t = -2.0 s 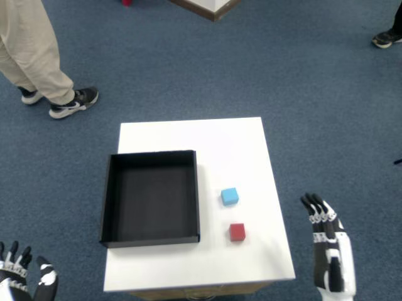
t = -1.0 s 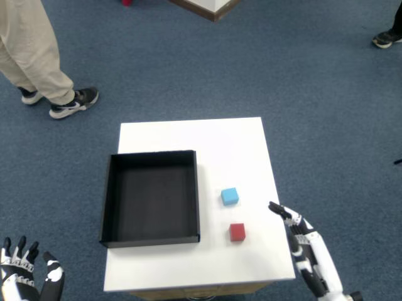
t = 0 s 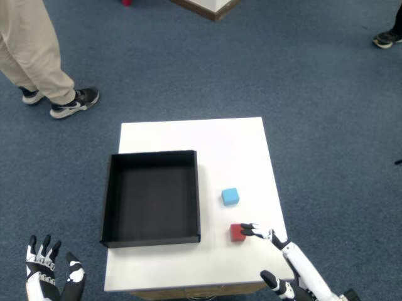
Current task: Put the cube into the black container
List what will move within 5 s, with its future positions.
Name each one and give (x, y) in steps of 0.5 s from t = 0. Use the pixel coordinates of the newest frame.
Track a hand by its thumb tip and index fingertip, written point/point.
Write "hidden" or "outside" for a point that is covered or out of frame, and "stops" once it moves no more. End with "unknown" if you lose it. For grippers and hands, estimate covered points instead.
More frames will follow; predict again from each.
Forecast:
left robot hand: (69, 253)/(33, 236) (77, 253)/(41, 233) (82, 252)/(46, 232) (84, 253)/(48, 233) (85, 253)/(50, 235) (78, 245)/(41, 228) (55, 251)/(15, 235) (43, 250)/(4, 234) (39, 248)/(0, 232) (39, 247)/(0, 230) (40, 246)/(0, 229)
right robot hand: (262, 273)/(241, 226) (261, 261)/(241, 216) (257, 257)/(239, 215) (248, 263)/(235, 228) (239, 270)/(231, 240) (227, 223)/(238, 193) (225, 208)/(246, 172) (225, 214)/(245, 177) (230, 222)/(247, 187) (231, 228)/(247, 196) (230, 233)/(245, 202)

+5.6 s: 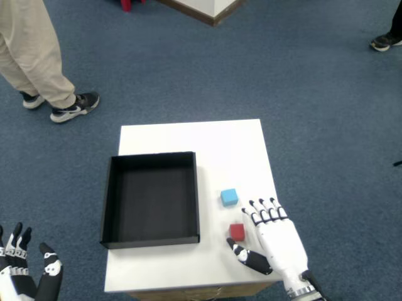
red cube: (237, 232) (237, 232) (237, 232) (240, 230) (243, 228) (247, 227) (251, 225) (252, 225) (251, 226) (249, 228) (248, 229)
left robot hand: (42, 245)/(0, 226) (46, 245)/(3, 226) (44, 246)/(1, 229) (41, 246)/(3, 229) (38, 247)/(15, 227) (35, 248)/(10, 228) (34, 252)/(9, 232) (37, 251)/(13, 230) (35, 252)/(12, 230) (33, 253)/(8, 231) (30, 255)/(5, 232)
right robot hand: (228, 239)/(243, 209) (222, 240)/(236, 214) (222, 239)/(234, 215) (227, 232)/(238, 211) (232, 231)/(243, 211) (238, 231)/(249, 211) (243, 230)/(255, 212) (246, 230)/(258, 212) (249, 232)/(256, 214) (253, 234)/(252, 217) (254, 236)/(251, 218)

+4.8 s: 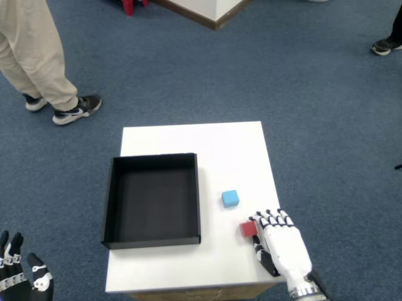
red cube: (248, 229) (249, 228) (250, 228) (250, 226) (249, 226) (244, 228) (239, 230) stops
right robot hand: (254, 236)/(251, 218) (254, 236)/(252, 219) (254, 236)/(252, 219) (246, 238)/(258, 221) (245, 236)/(258, 223) (239, 238)/(253, 224) (232, 241)/(248, 225) (231, 241)/(247, 225) (229, 241)/(246, 224) (233, 239)/(249, 226) (233, 237)/(249, 224)

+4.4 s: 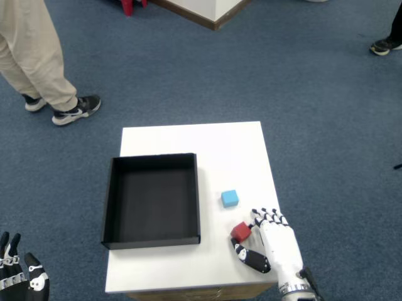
red cube: (241, 232) (241, 232) (241, 221) (225, 203) (207, 189) (183, 184) (159, 180) (157, 185) (170, 196) (183, 207) (185, 209)
left robot hand: (28, 254)/(6, 233) (28, 256)/(8, 236) (23, 260)/(1, 239) (19, 253)/(2, 234) (17, 248)/(5, 229) (27, 249)/(11, 229) (37, 249)/(17, 229) (41, 250)/(18, 229) (39, 251)/(17, 230) (38, 253)/(15, 231) (20, 256)/(5, 236)
right robot hand: (233, 239)/(249, 226) (233, 239)/(249, 226) (231, 228)/(249, 215) (214, 212)/(232, 195) (197, 198)/(212, 177) (174, 195)/(188, 172) (152, 192)/(163, 167) (142, 189)/(152, 163) (141, 185)/(150, 161) (140, 182)/(147, 159) (151, 151)/(159, 135)

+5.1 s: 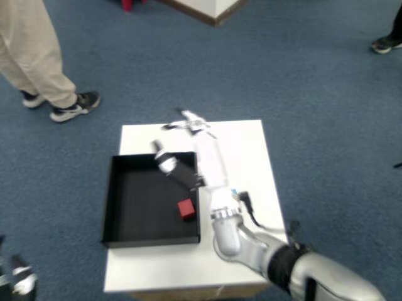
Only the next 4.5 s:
left robot hand: (14, 256)/(1, 237) (1, 259)/(0, 241) (2, 256)/(0, 239) (4, 253)/(0, 236) (8, 251)/(0, 234) (12, 250)/(0, 232) (16, 249)/(1, 231) stops
right robot hand: (155, 142)/(163, 128) (247, 131)/(242, 112) (265, 152)/(259, 123) (282, 173)/(277, 133) (291, 183)/(285, 138) (293, 184)/(286, 140) (295, 185)/(287, 141) (296, 185)/(288, 142) stops

